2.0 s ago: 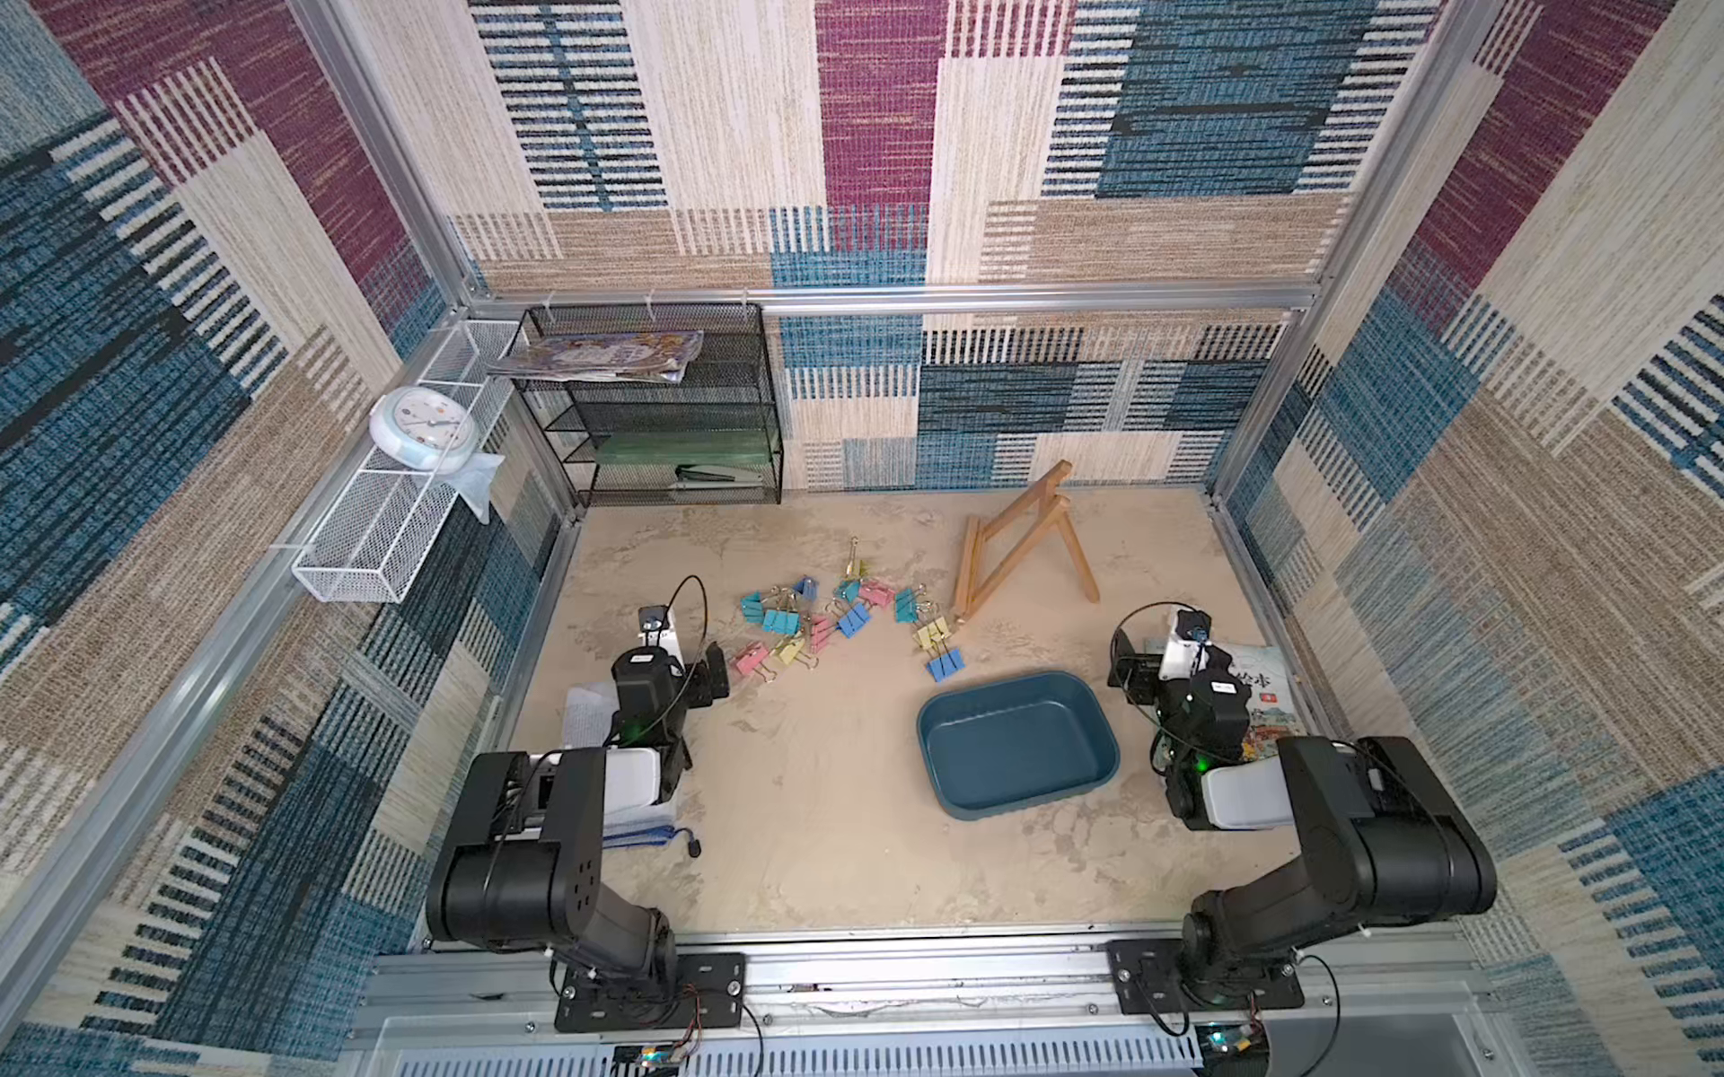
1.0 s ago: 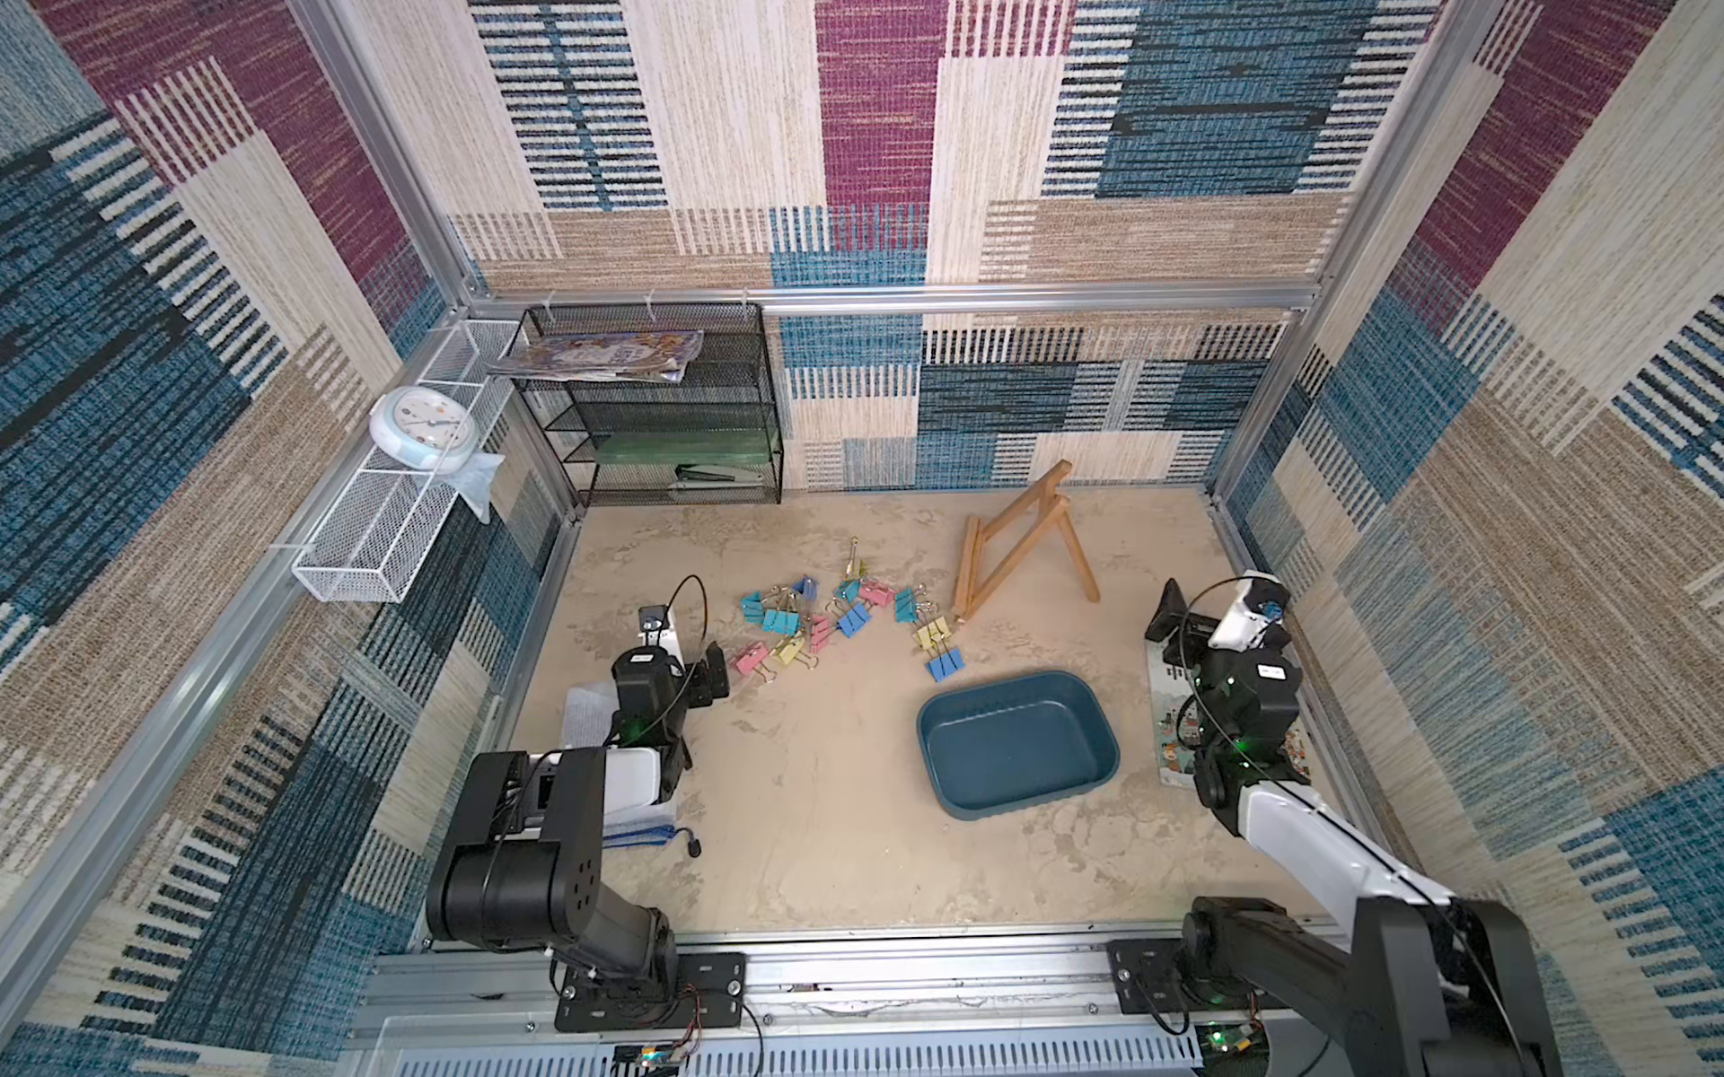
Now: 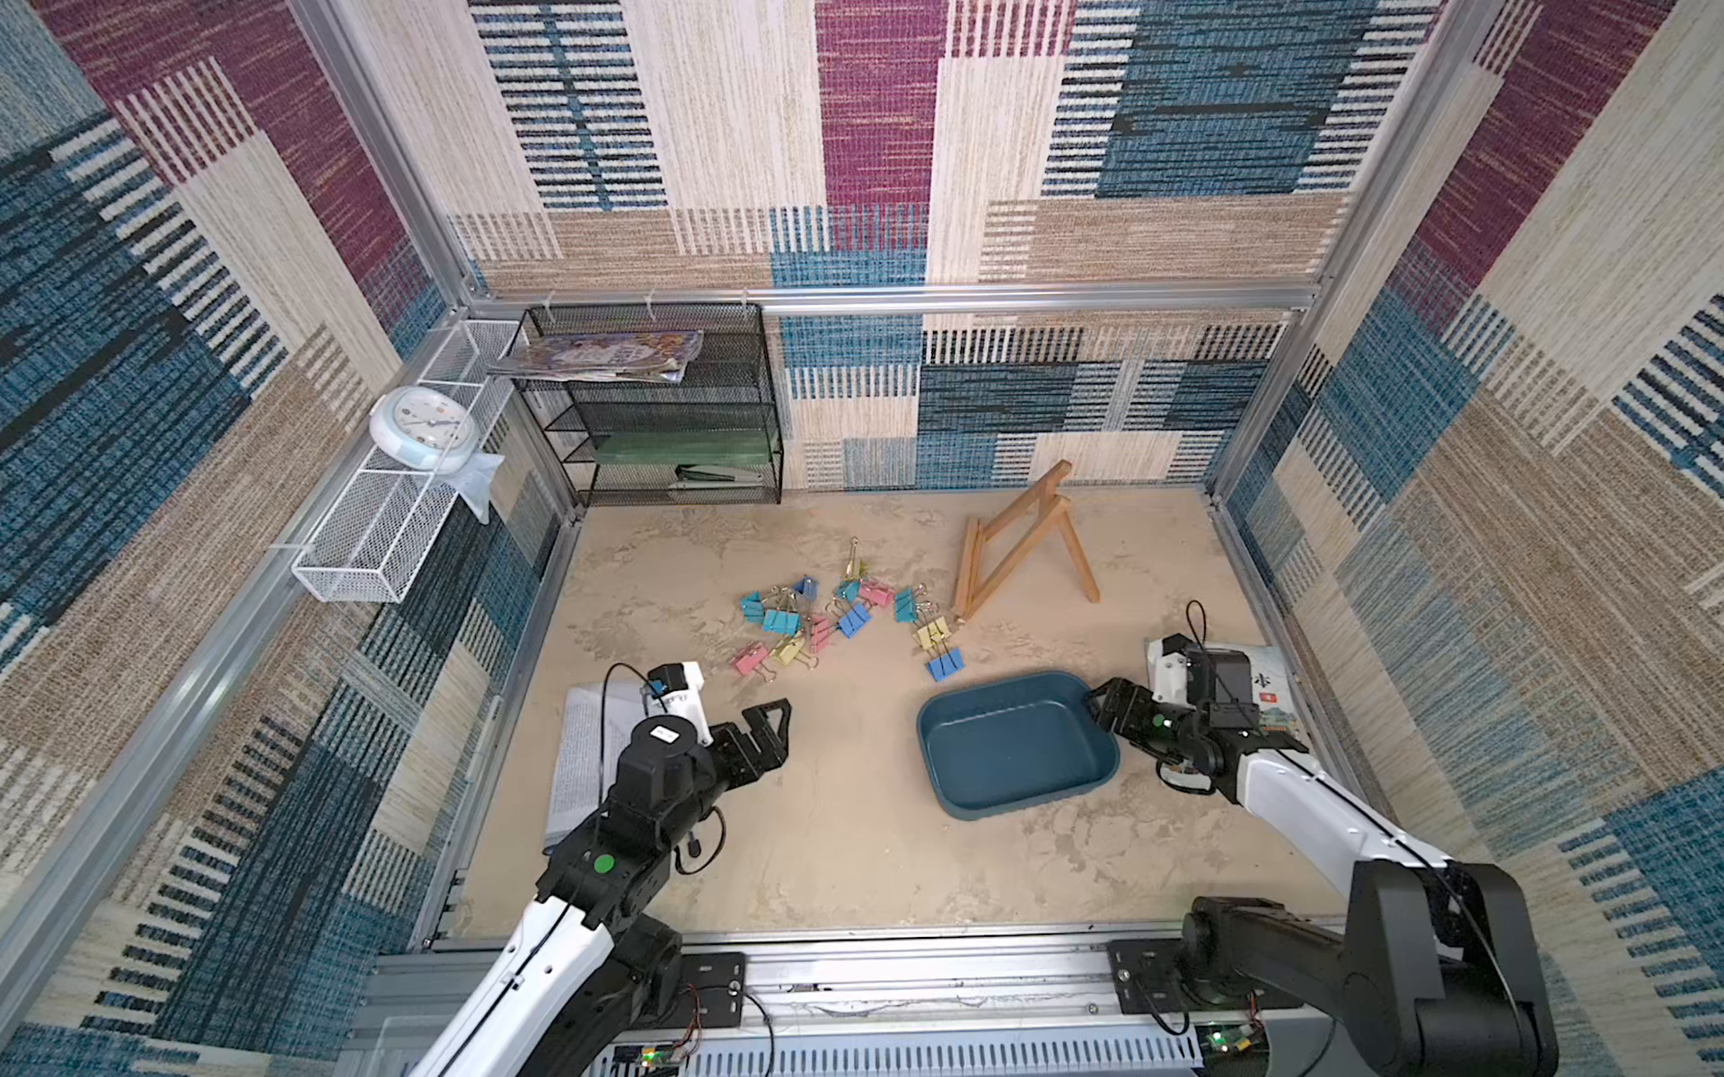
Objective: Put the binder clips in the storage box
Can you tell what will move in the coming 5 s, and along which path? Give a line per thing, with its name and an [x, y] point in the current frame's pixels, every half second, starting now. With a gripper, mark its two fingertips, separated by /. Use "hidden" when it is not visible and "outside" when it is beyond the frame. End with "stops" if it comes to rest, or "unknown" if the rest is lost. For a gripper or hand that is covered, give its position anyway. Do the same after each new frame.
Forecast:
dark teal storage box: [1018, 743] [1021, 735] [1005, 730] [959, 757] [920, 766] [905, 765] stops
blue binder clip: [943, 662] [943, 662] [943, 662] [943, 662] [943, 662] [943, 662] [944, 662] [948, 663] [958, 666] [960, 665] [937, 708]
robot's left gripper: [731, 727]/[787, 705] [762, 736]/[829, 723] [725, 735]/[797, 716] stops
robot's right gripper: [1083, 698]/[1123, 720] [1096, 719]/[1105, 723] [1084, 727]/[1089, 729] [1041, 750]/[1046, 751] [994, 758]/[1000, 759] [977, 710]/[1003, 713] [913, 636]/[938, 636] [931, 639]/[956, 637] [954, 639]/[961, 639] [968, 618]/[972, 618] [948, 678]/[951, 679]

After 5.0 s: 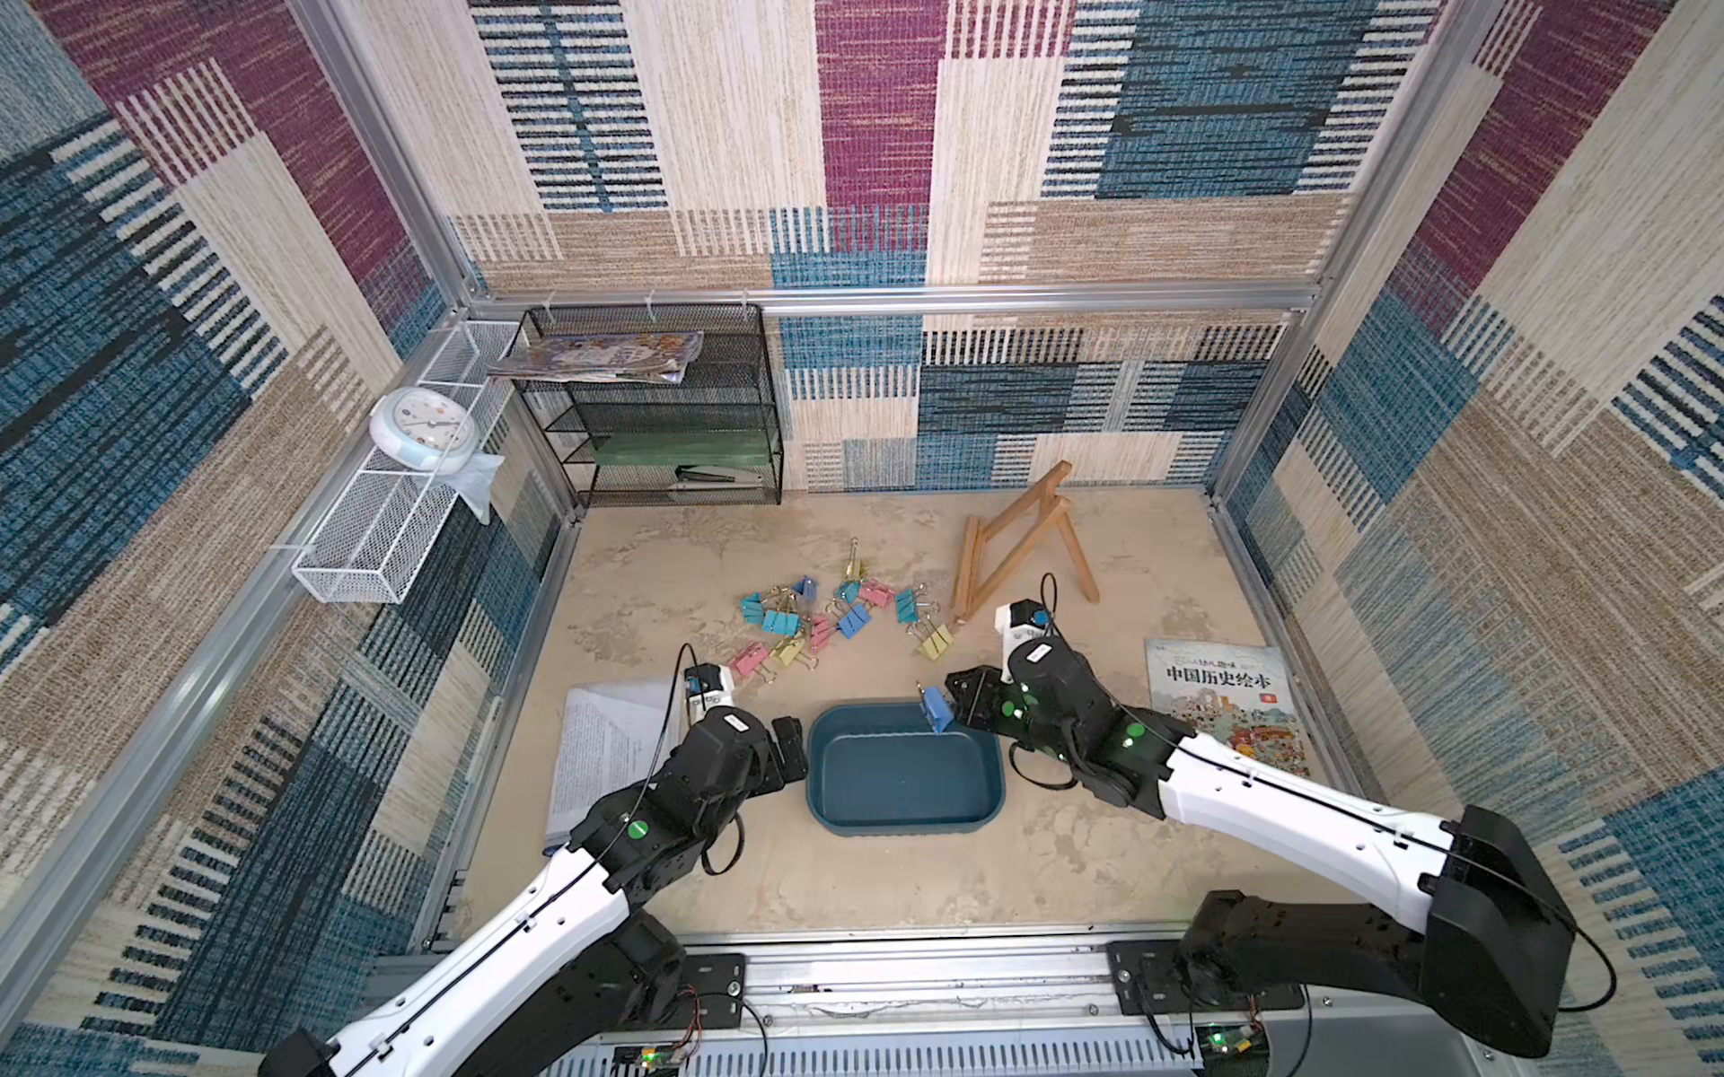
blue binder clip: [937, 708] [851, 749] stops
yellow binder clip: [935, 641] [935, 641] [935, 641] [935, 641] [935, 641] hidden hidden hidden hidden [916, 695] [860, 791]
robot's right gripper: [948, 678]/[951, 679] [864, 722]/[867, 723] [864, 729]/[867, 731] [859, 731]/[870, 734] [862, 675]/[898, 678] [864, 621]/[898, 619] [903, 615]/[939, 612] [929, 623]/[939, 622] [946, 621]/[949, 621] [926, 674]/[929, 674] [862, 771]/[865, 771]

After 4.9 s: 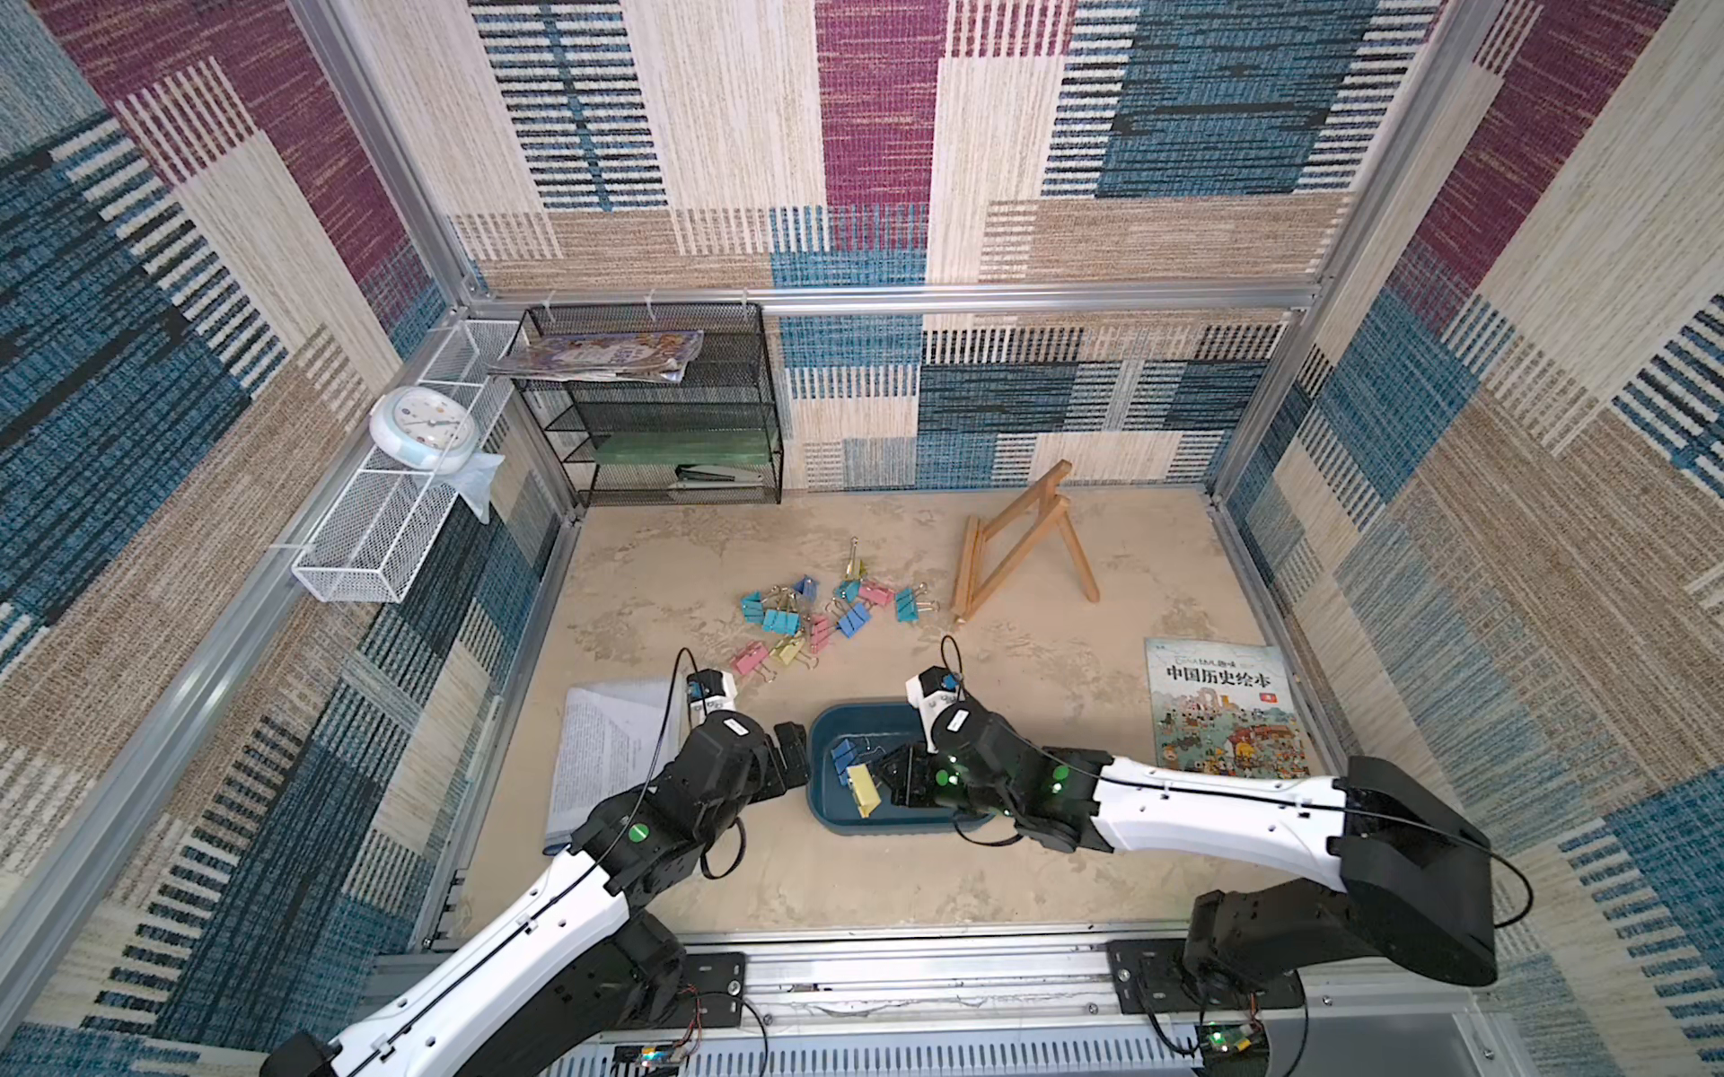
robot's left gripper: [734, 751]/[803, 732] [735, 747]/[804, 728] [736, 736]/[801, 721] [768, 641]/[799, 649] [740, 650]/[773, 665] [751, 657]/[762, 663] [747, 652]/[751, 653] [785, 703]/[790, 703] [853, 776]/[857, 777] [837, 779]/[841, 780] [828, 772]/[859, 776]
robot's right gripper: [875, 764]/[878, 764] [853, 775]/[856, 775] [860, 775]/[875, 777] [882, 715]/[932, 710] [872, 713]/[924, 696] [876, 718]/[928, 702] [883, 716]/[936, 702] [907, 711]/[968, 705] [921, 719]/[982, 719] [921, 719]/[982, 720] [912, 707]/[974, 708]

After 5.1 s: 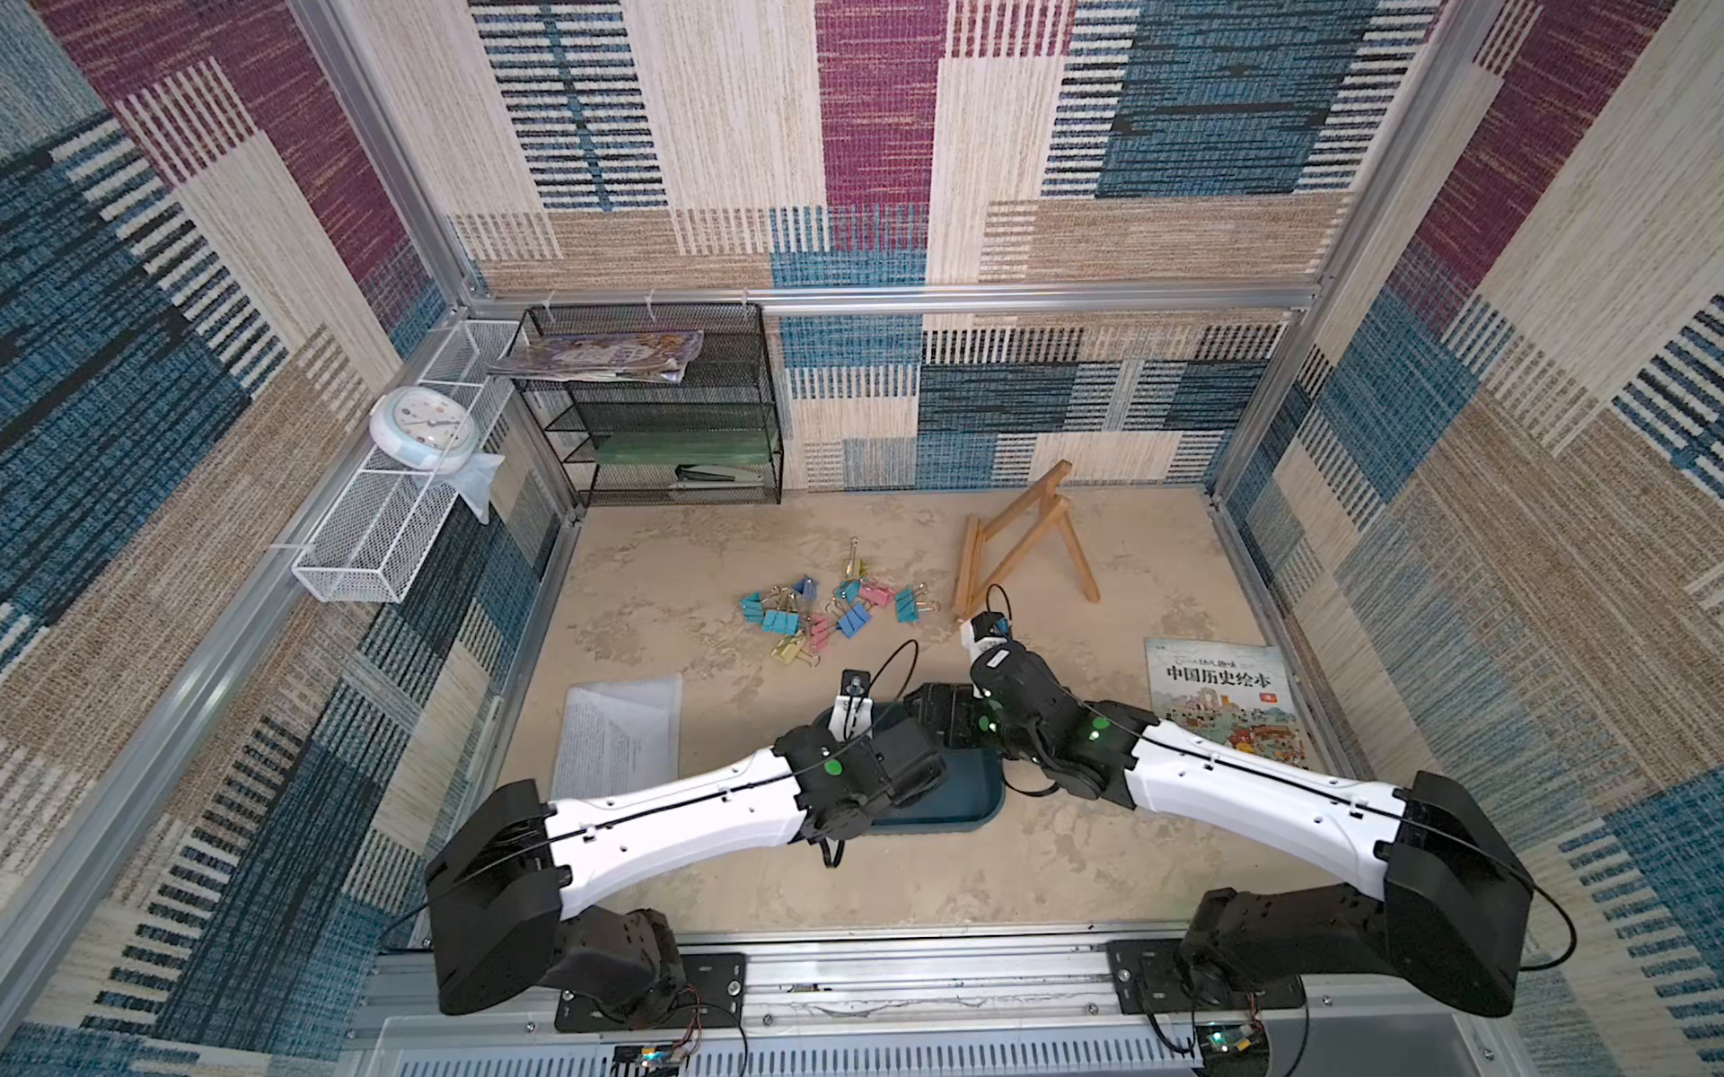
yellow binder clip: [792, 649] [792, 649] [792, 649] [789, 649] [781, 646] [777, 639] [780, 645] [790, 659] [835, 700] [908, 751] [873, 808]
robot's left gripper: [826, 762]/[862, 766] [716, 751]/[774, 733] [718, 762]/[775, 743] [721, 767]/[776, 749] [713, 759]/[766, 737] [698, 761]/[767, 730] [702, 763]/[771, 733] [701, 766]/[771, 738] [711, 760]/[778, 734] [723, 757]/[790, 734] [725, 762]/[792, 739]
robot's right gripper: [906, 701]/[968, 701] [848, 654]/[901, 660] [803, 647]/[830, 654] [795, 645]/[815, 651] [786, 638]/[811, 648] [771, 637]/[788, 647] [783, 650]/[785, 651] [797, 663]/[799, 664] [853, 712]/[856, 713] [923, 764]/[925, 764] [886, 822]/[888, 821]

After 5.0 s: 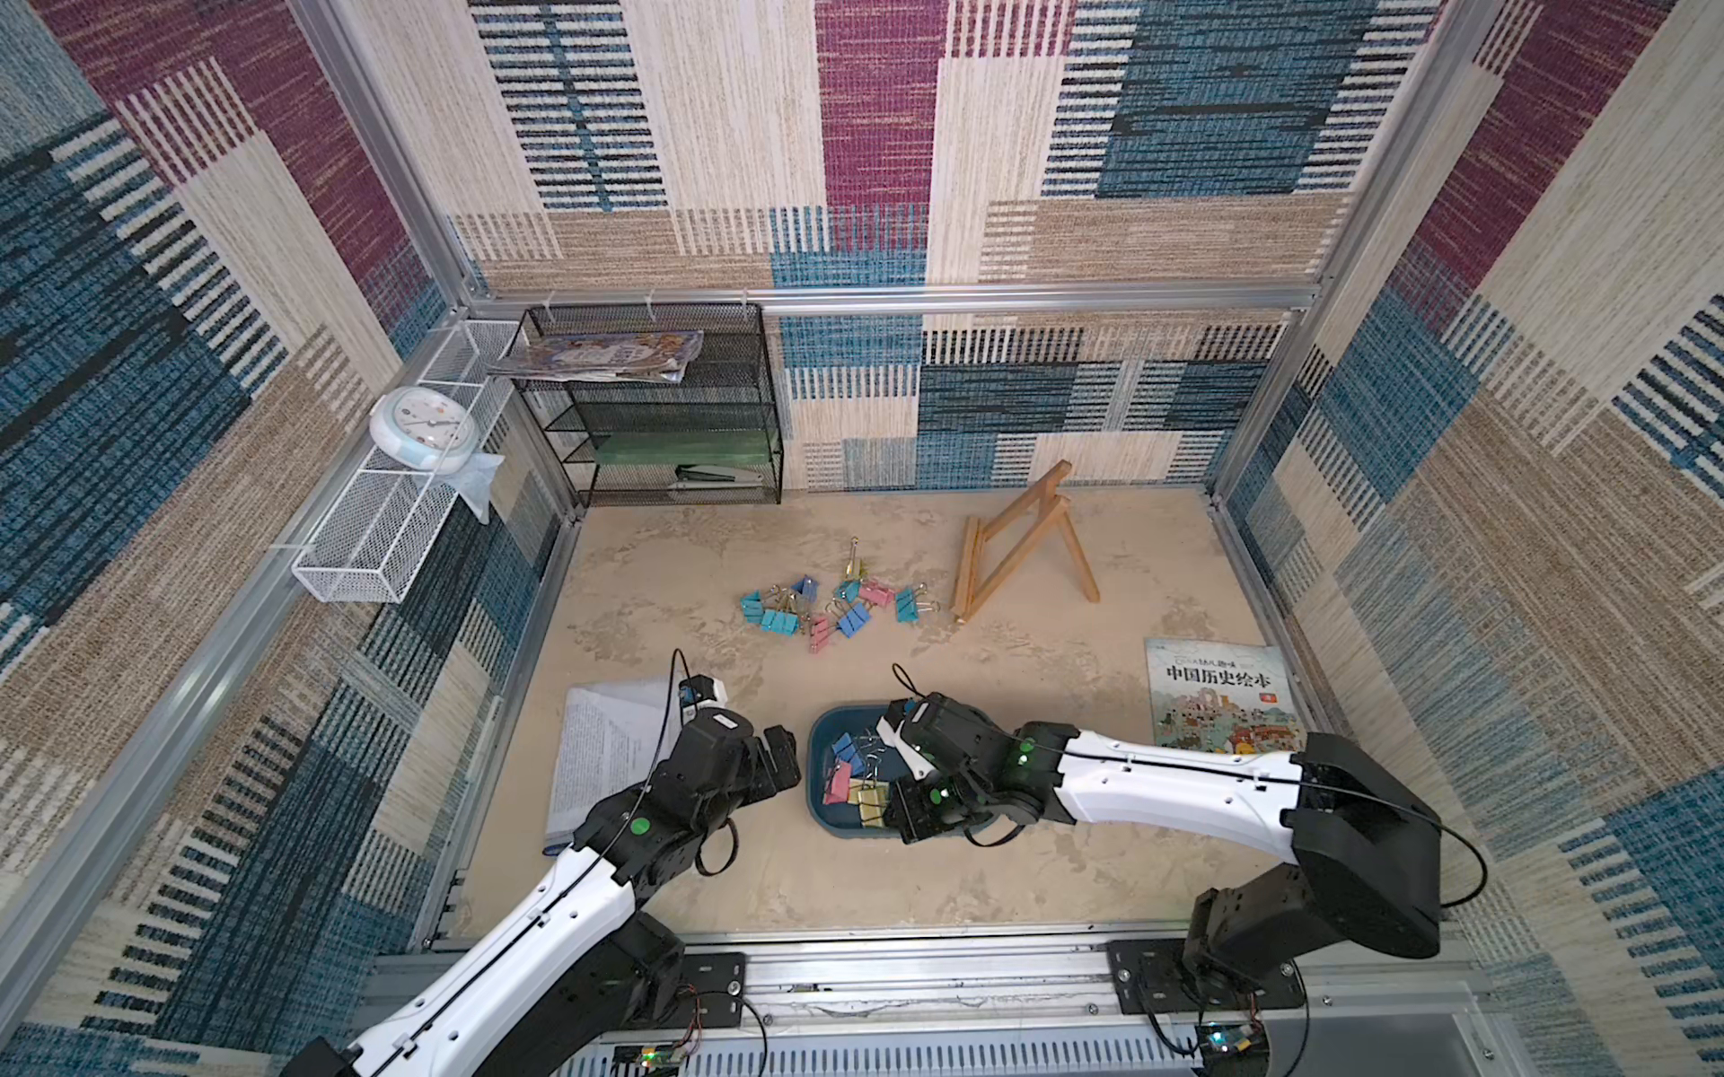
pink binder clip: [819, 633] [819, 633] [819, 633] hidden hidden hidden hidden hidden [908, 765] [905, 794] [895, 789]
robot's left gripper: [725, 762]/[792, 739] [736, 757]/[804, 735] [743, 714]/[814, 695] [771, 625]/[815, 621] [804, 626]/[835, 625] [816, 628]/[834, 629] [822, 639]/[830, 639] [810, 634]/[818, 634] [878, 727]/[887, 727] [893, 798]/[902, 799] [863, 789]/[895, 794]
robot's right gripper: [885, 822]/[888, 821] [870, 817]/[891, 812] [876, 729]/[933, 721] [926, 671]/[988, 669] [929, 676]/[990, 672] [928, 672]/[988, 669] [926, 673]/[986, 671] [934, 677]/[991, 679] [948, 677]/[1004, 682] stops

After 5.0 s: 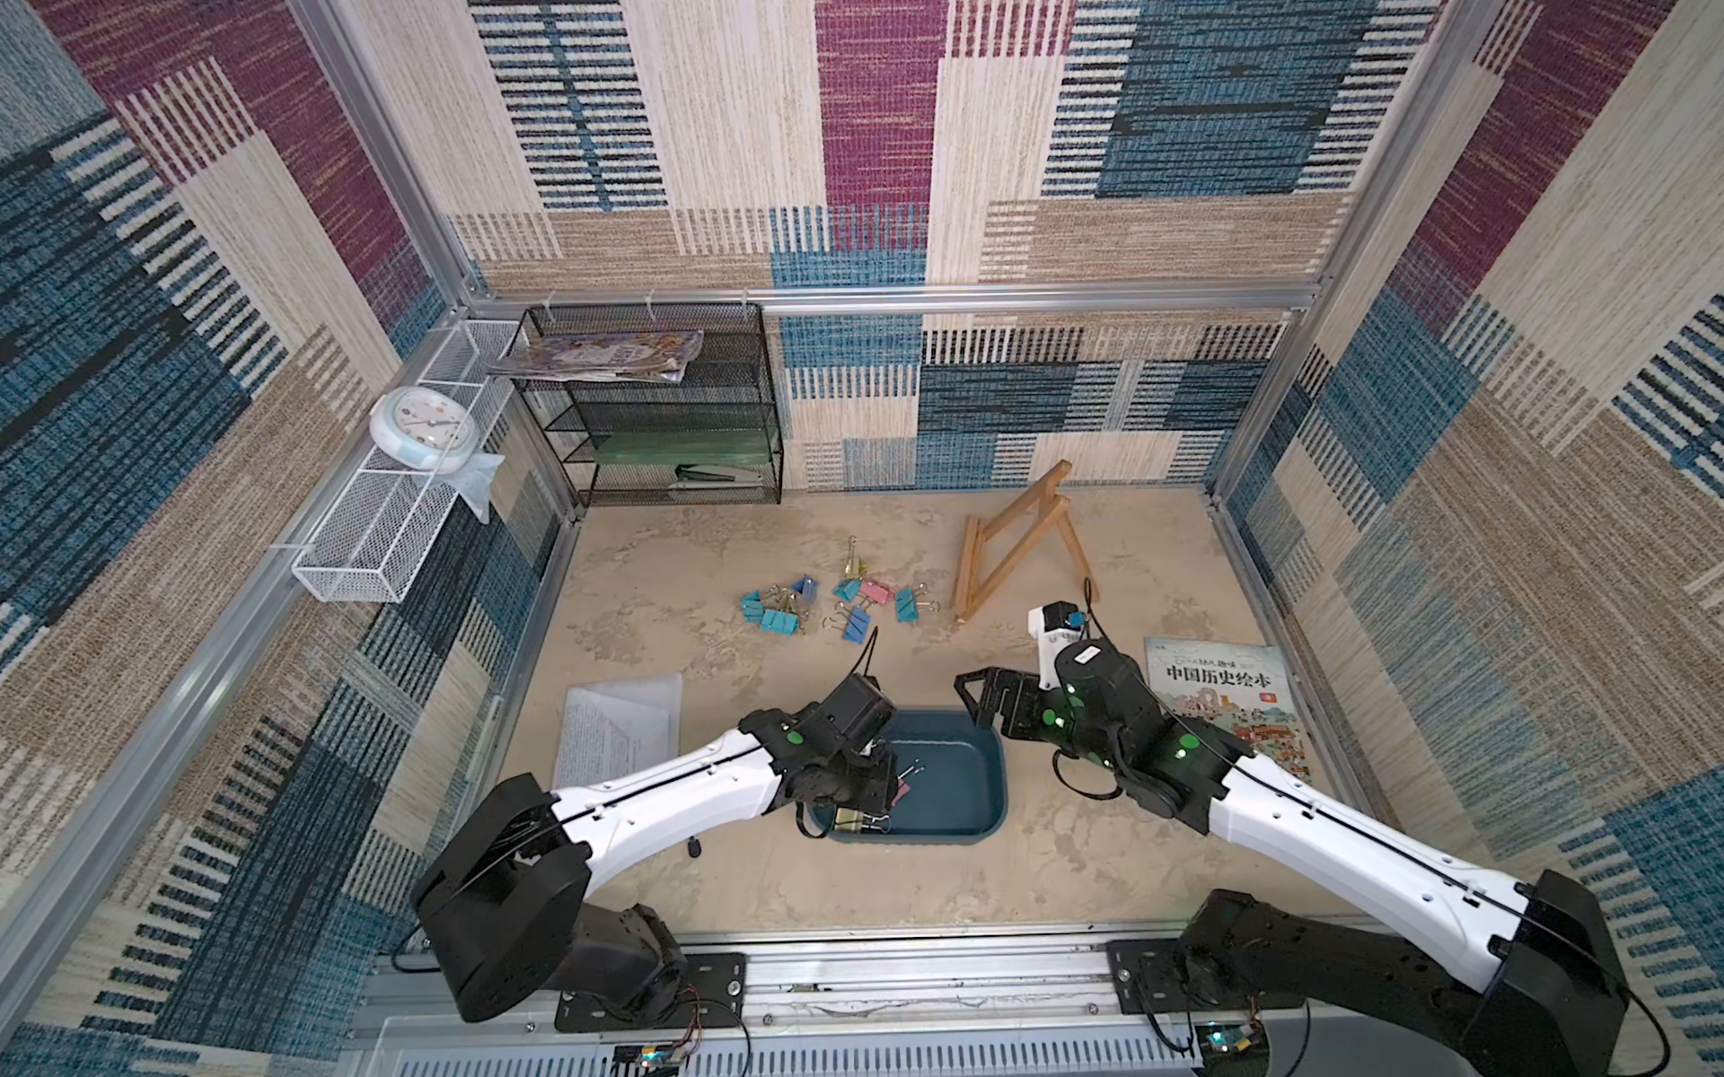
teal binder clip: [905, 606] [905, 606] hidden [905, 606] [905, 605] [911, 588] [925, 596] [942, 710] [913, 751] [898, 763] [900, 765]
robot's left gripper: [861, 786]/[897, 791] [810, 745]/[881, 752] [779, 759]/[851, 767] [777, 762]/[849, 770] [779, 766]/[851, 774] [780, 756]/[853, 763] [770, 746]/[844, 750] [758, 737]/[832, 737] [759, 738]/[832, 736] [753, 741]/[828, 737] [755, 692]/[817, 673]
robot's right gripper: [958, 680]/[1014, 688] [914, 618]/[964, 622] [914, 594]/[949, 592] [919, 589]/[938, 588] [920, 588]/[923, 588] [918, 566]/[920, 566] [953, 568]/[956, 569] [989, 697]/[990, 698] [932, 737]/[934, 737] [920, 746]/[922, 747] [929, 696]/[962, 711]

